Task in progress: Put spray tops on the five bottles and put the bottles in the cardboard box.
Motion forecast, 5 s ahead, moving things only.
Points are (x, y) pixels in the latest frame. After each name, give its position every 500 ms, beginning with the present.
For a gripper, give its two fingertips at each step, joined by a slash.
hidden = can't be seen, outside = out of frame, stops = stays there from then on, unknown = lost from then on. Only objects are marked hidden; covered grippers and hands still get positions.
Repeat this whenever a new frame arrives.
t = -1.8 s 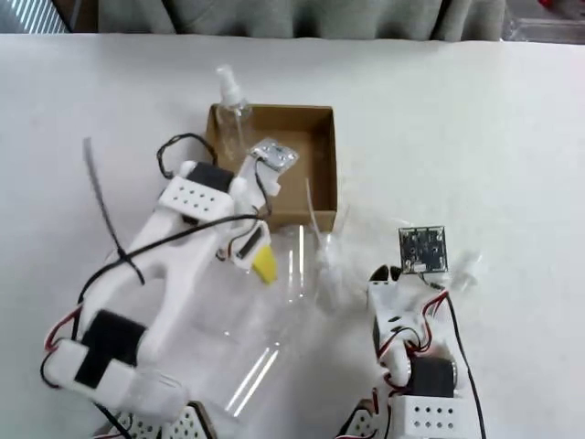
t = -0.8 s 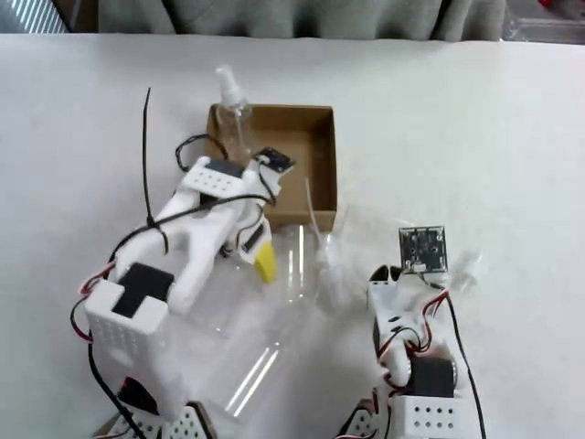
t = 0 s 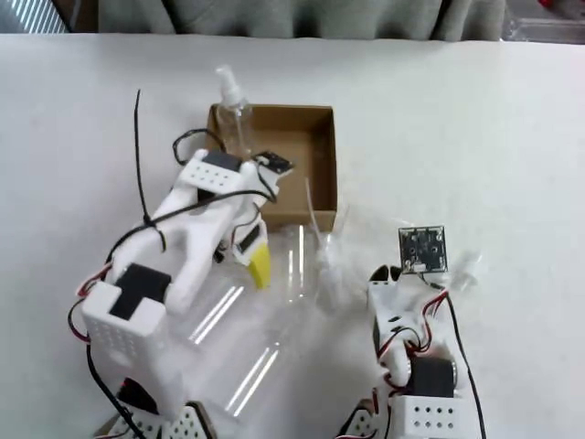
clear plastic bottle: (220, 306) (220, 306) (220, 306) (217, 305) (213, 304) (209, 295) (208, 269) (189, 246) (169, 230) (157, 222) (158, 223)
left gripper: (224, 270)/(262, 289) (212, 284)/(252, 304) (206, 291)/(248, 314) (204, 287)/(250, 312) (204, 282)/(251, 307) (210, 273)/(244, 295) (207, 252)/(243, 268) (192, 222)/(231, 232) (174, 201)/(215, 209) (161, 193)/(203, 198) (162, 192)/(204, 196)
right gripper: (385, 265)/(394, 266) (385, 265)/(394, 266) (385, 265)/(394, 266) (385, 265)/(394, 266) (385, 265)/(394, 266) (385, 265)/(394, 266) (385, 265)/(394, 266) (399, 259)/(408, 260) (443, 252)/(455, 253) (478, 251)/(502, 257) (477, 248)/(516, 262)

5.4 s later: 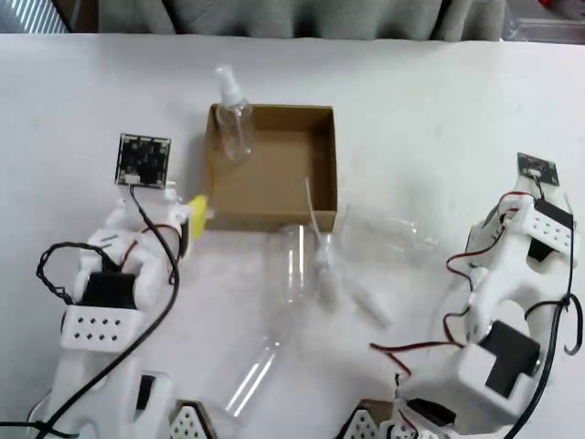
clear plastic bottle: (158, 223) (158, 223) (158, 223) (158, 223) (157, 223) (156, 222) (187, 237) (199, 242) (208, 245) (217, 247) (217, 248)
white spray top with tube: (462, 282) (462, 282) (462, 282) (462, 282) hidden hidden hidden hidden (383, 117) (315, 130) (269, 133)
left gripper: (162, 192)/(204, 196) (162, 192)/(204, 196) (162, 192)/(204, 196) (162, 192)/(204, 196) (161, 190)/(203, 194) (159, 187)/(201, 192) (190, 197)/(235, 209) (200, 200)/(247, 215) (207, 204)/(254, 220) (216, 209)/(262, 224) (217, 209)/(263, 224)
right gripper: (471, 261)/(509, 277) (466, 259)/(505, 276) (462, 259)/(496, 275) (457, 260)/(485, 274) (464, 257)/(488, 270) (478, 252)/(499, 264) (457, 202)/(481, 207) (424, 126)/(454, 129) (365, 94)/(408, 93) (295, 108)/(350, 100) (245, 115)/(297, 102)

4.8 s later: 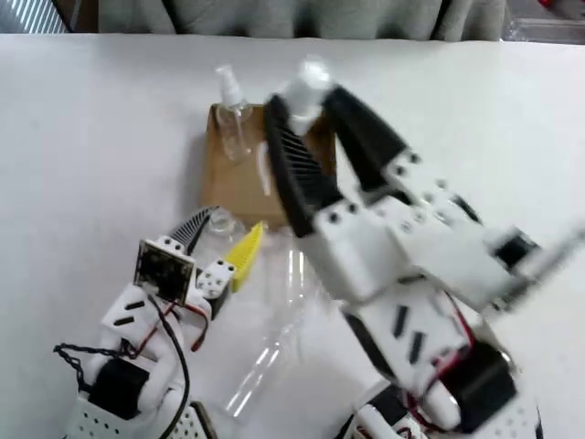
white spray top with tube: (296, 117) (228, 156) (225, 150) (222, 144) (228, 140) (239, 136) (245, 139) (243, 152) (241, 164) (239, 181) (239, 197)
right gripper: (273, 96)/(330, 86) (203, 145)/(249, 127) (201, 136)/(244, 120) (198, 127)/(240, 112) (206, 121)/(247, 109) (219, 117)/(260, 108) (227, 120)/(266, 114) (227, 135)/(263, 129) (226, 150)/(259, 144) (224, 168)/(255, 161) (226, 186)/(256, 179)

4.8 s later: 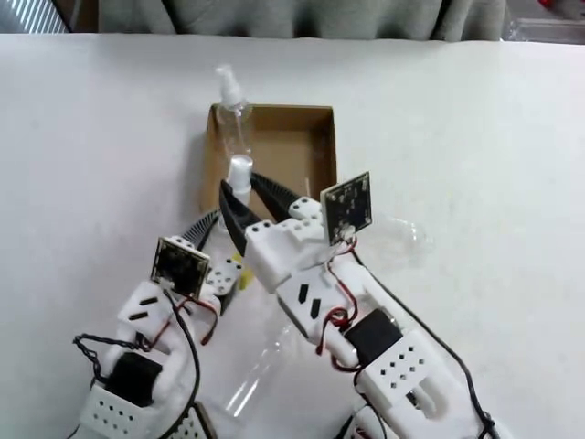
clear plastic bottle: (222, 249) (224, 250) (223, 250) (223, 250) (223, 250) (222, 249) (220, 249) (219, 247) (206, 239) (197, 223) (193, 213)
white spray top with tube: (237, 192) (243, 205) (236, 211) (235, 212) (234, 212) (233, 213) (227, 213) (222, 210) (199, 202) (189, 186) (186, 176)
left gripper: (222, 209)/(266, 226) (224, 210)/(270, 225) (223, 210)/(268, 225) (223, 210)/(269, 225) (223, 209)/(269, 224) (222, 209)/(268, 224) (219, 208)/(265, 223) (214, 206)/(262, 220) (191, 198)/(244, 204) (180, 186)/(234, 188) (176, 178)/(232, 179)
right gripper: (223, 180)/(252, 173) (231, 194)/(261, 187) (224, 202)/(258, 190) (232, 204)/(281, 179) (253, 198)/(297, 174) (268, 184)/(276, 181) (252, 185)/(260, 183) (283, 189)/(291, 188) (269, 236)/(276, 234) (240, 261)/(246, 257) (214, 277)/(220, 270)

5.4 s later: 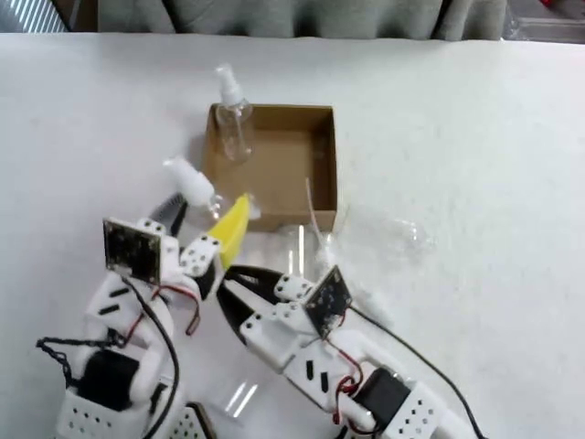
clear plastic bottle: (204, 230) (212, 249) (206, 335) (201, 345) (200, 343) stops
white spray top with tube: (195, 190) (201, 226) (175, 228) (141, 234) hidden hidden hidden (177, 263) stops
left gripper: (186, 190)/(247, 195) (197, 202)/(251, 216) (186, 186)/(210, 191) (149, 191)/(167, 192) (143, 201)/(164, 201) (147, 210)/(171, 212) (149, 220)/(178, 221) (124, 221)/(193, 221) (52, 215)/(116, 204) (7, 212)/(64, 191) (0, 215)/(48, 187)
right gripper: (216, 275)/(223, 268) (215, 279)/(221, 273) (213, 280)/(219, 274) (227, 287)/(232, 282) (230, 289)/(236, 284) (230, 289)/(236, 284) (231, 290)/(236, 285) (235, 298)/(240, 293) (223, 334)/(228, 328) (216, 365)/(220, 358) (217, 389)/(218, 380)

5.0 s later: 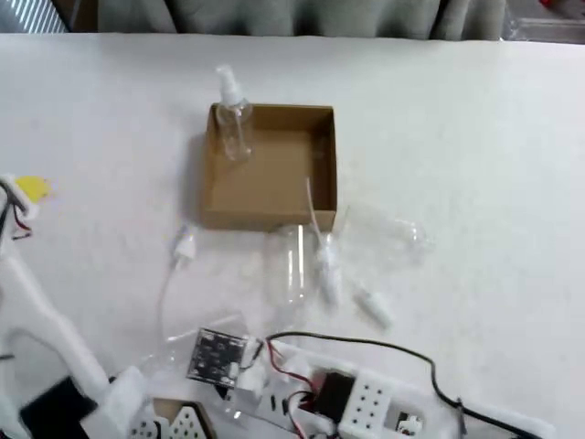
clear plastic bottle: (200, 338) (198, 326) (193, 294) (185, 271) (188, 262) (193, 258) (197, 254) (193, 254) (189, 253) stops
white spray top with tube: (177, 263) (177, 263) (181, 250) (188, 230) hidden hidden hidden hidden hidden (171, 209) (169, 209)
left gripper: (0, 215)/(48, 187) (0, 219)/(45, 194) (17, 227)/(71, 207) (45, 232)/(107, 217) (78, 236)/(144, 227) (112, 240)/(181, 235) (138, 243)/(209, 242) (130, 245)/(200, 239) (122, 247)/(191, 237) (117, 251)/(182, 235) (122, 261)/(176, 234)
right gripper: (217, 389)/(218, 380) (189, 387)/(189, 379) (183, 330)/(185, 322) (178, 278)/(182, 272) (197, 266)/(202, 261) (222, 263)/(228, 259) (239, 263)/(245, 260) (222, 272)/(229, 269) (205, 282)/(212, 279) (195, 288)/(202, 285) (212, 281)/(219, 276)

